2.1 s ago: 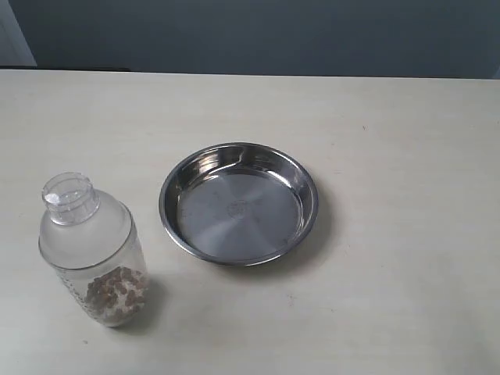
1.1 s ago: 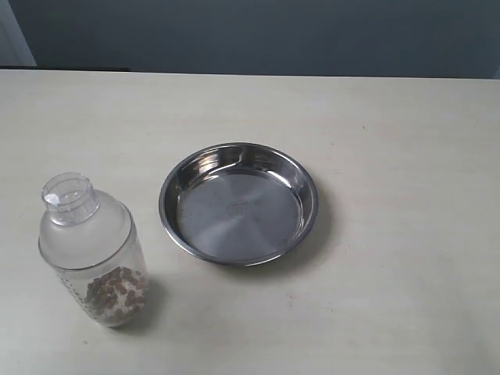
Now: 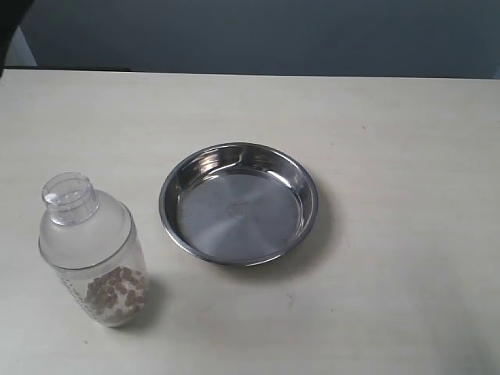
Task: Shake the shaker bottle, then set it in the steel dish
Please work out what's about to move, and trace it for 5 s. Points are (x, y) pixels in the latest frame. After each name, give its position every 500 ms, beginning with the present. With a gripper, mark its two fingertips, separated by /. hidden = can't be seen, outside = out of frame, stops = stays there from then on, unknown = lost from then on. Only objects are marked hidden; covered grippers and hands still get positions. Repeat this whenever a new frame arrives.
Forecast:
clear plastic shaker bottle: (94, 250) (94, 250) (94, 250) (94, 250) (93, 250) (90, 247) (91, 241) (93, 232) (94, 230) (92, 227) (113, 181)
robot's left gripper: outside (13, 128)/(87, 165) (51, 160)/(115, 193) (75, 193)/(137, 234) (71, 205)/(134, 244) (75, 220)/(138, 254) (82, 219)/(144, 247) (91, 214)/(145, 234) (93, 215)/(147, 236) (94, 214)/(147, 237) (116, 160)/(170, 183)

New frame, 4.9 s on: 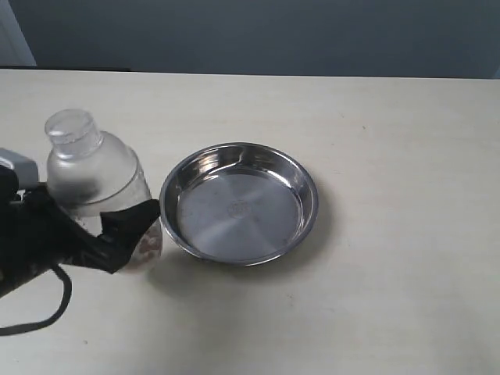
clear plastic shaker bottle: (102, 191) (144, 154) (180, 121) (212, 93) (242, 64) (233, 25) (233, 88) (237, 112) (239, 121) (242, 118) (248, 76)
robot's left gripper: (101, 181)/(155, 202) (125, 27)/(189, 53) (201, 95)/(254, 115) (219, 84)/(277, 112) (230, 88)/(290, 118) (231, 18)/(300, 46) (224, 108)/(282, 138) (234, 71)/(295, 106) (227, 128)/(282, 156) (242, 75)/(302, 111) (240, 119)/(294, 156)

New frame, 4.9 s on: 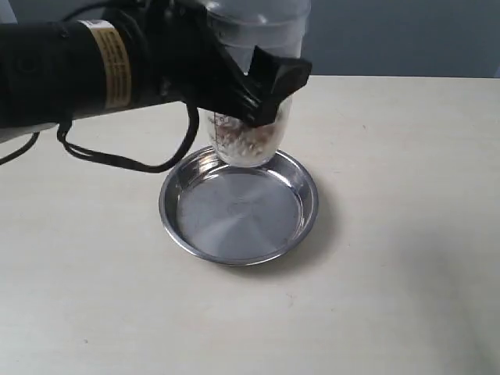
clear plastic shaker bottle: (253, 53) (235, 141) (228, 138) (227, 138) (201, 120) (230, 127) (198, 45) (203, 129) (211, 137) (209, 129) (225, 99)
robot's left gripper: (250, 55)/(312, 94) (233, 118)/(287, 158) (219, 75)/(278, 112) (218, 63)/(280, 98) (176, 114)/(233, 128) (224, 116)/(281, 147) (185, 31)/(251, 52) (197, 102)/(255, 128) (215, 34)/(281, 64) (205, 107)/(263, 130) (203, 45)/(267, 74)

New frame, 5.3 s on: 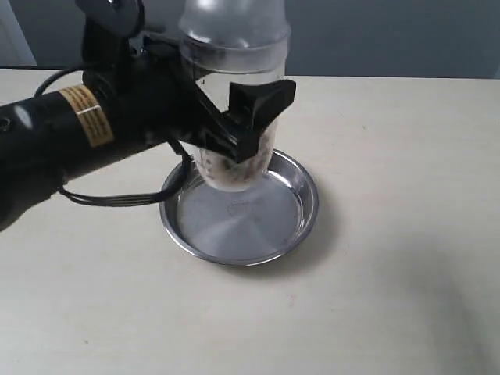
clear plastic shaker bottle: (234, 80) (225, 141) (223, 167) (239, 119) (242, 133) (238, 152) (237, 163) stops
robot's left gripper: (229, 74)/(290, 107) (219, 110)/(276, 141) (219, 149)/(272, 177) (236, 95)/(293, 125) (236, 112)/(290, 138) (230, 134)/(280, 160) (230, 149)/(278, 173) (229, 148)/(278, 172) (229, 150)/(286, 181) (224, 104)/(288, 136) (173, 24)/(219, 46)

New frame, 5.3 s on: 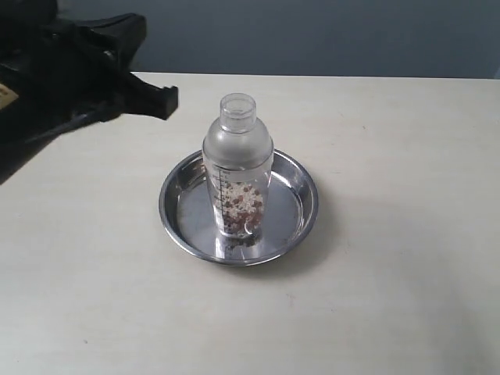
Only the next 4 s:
robot's left gripper: (133, 14)/(133, 14) outside outside outside outside outside stops

